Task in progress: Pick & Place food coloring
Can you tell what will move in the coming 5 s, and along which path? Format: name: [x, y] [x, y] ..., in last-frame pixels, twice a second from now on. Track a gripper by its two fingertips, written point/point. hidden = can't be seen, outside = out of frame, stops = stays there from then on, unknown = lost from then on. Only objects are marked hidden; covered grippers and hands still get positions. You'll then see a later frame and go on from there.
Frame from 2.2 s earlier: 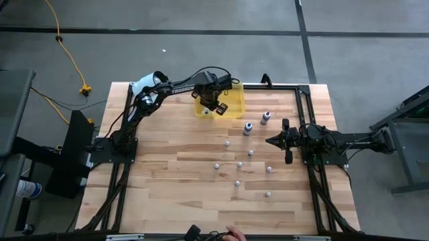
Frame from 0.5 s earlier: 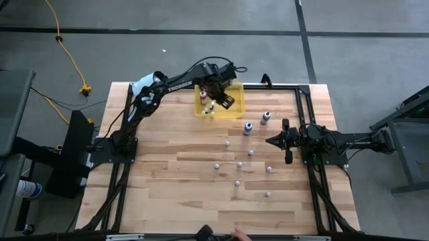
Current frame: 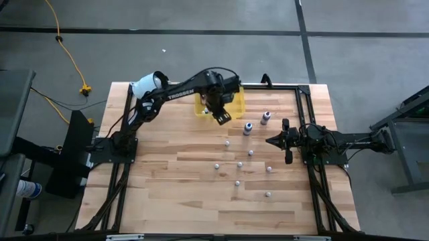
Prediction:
robot's left gripper: [216, 114]/[218, 118] [220, 128]/[221, 132] [224, 141]/[222, 145] [229, 141]/[225, 144] [231, 140]/[228, 143] [229, 141]/[224, 145] [230, 141]/[224, 146] [228, 142]/[225, 144] [227, 143]/[226, 144] [227, 142]/[227, 143] [225, 135]/[226, 136]

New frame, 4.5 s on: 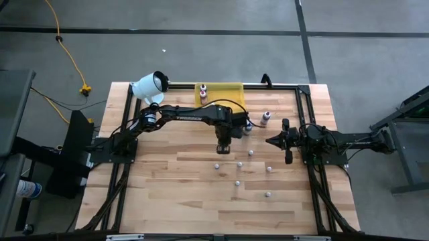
robot's left gripper: [227, 142]/[227, 143] [225, 135]/[226, 136] [217, 112]/[218, 113] [214, 99]/[215, 100] [221, 105]/[222, 105] [218, 107]/[219, 108] [217, 107]/[218, 108] [215, 111]/[217, 111] [215, 110]/[219, 113] [215, 109]/[221, 112] [219, 104]/[224, 108]

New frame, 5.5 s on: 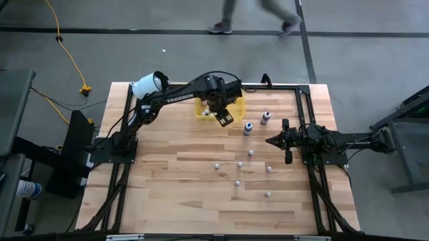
robot's left gripper: [218, 110]/[222, 116] [216, 130]/[220, 136] [213, 148]/[219, 152] [211, 158]/[218, 163] [213, 160]/[223, 168] [211, 162]/[222, 170] [212, 162]/[221, 168] [215, 163]/[219, 166] [217, 167]/[218, 168] [223, 158]/[224, 159] [223, 132]/[224, 133]

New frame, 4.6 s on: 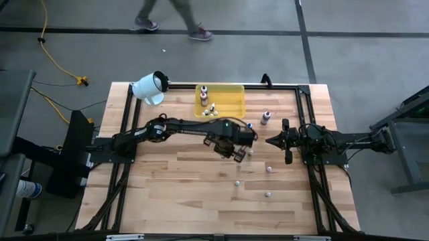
robot's left gripper: [223, 154]/[224, 154] [222, 126]/[223, 127] [223, 107]/[224, 107] [226, 107]/[226, 107] [222, 108]/[223, 109] [222, 111]/[223, 112] [220, 114]/[221, 114] [219, 113]/[222, 115] [219, 112]/[222, 114] [225, 103]/[229, 105] [238, 99]/[240, 103]

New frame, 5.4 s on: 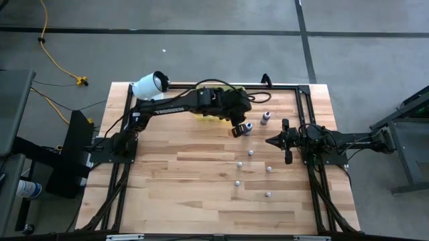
robot's left gripper: [244, 112]/[245, 115] [227, 109]/[227, 109] [202, 125]/[202, 125] [177, 124]/[177, 124] [172, 132]/[172, 132] [173, 137]/[173, 137] stops

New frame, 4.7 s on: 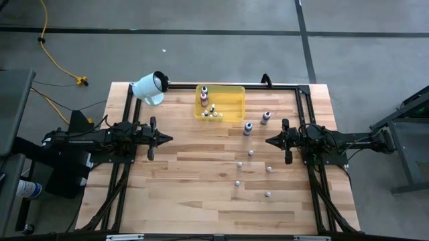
robot's right gripper: [265, 141]/[265, 141] [265, 141]/[265, 141] [273, 133]/[273, 133] [275, 116]/[276, 114] [261, 115]/[263, 109] [252, 115]/[258, 108] [249, 119]/[258, 114] [247, 123]/[255, 118] [246, 127]/[254, 122] stops

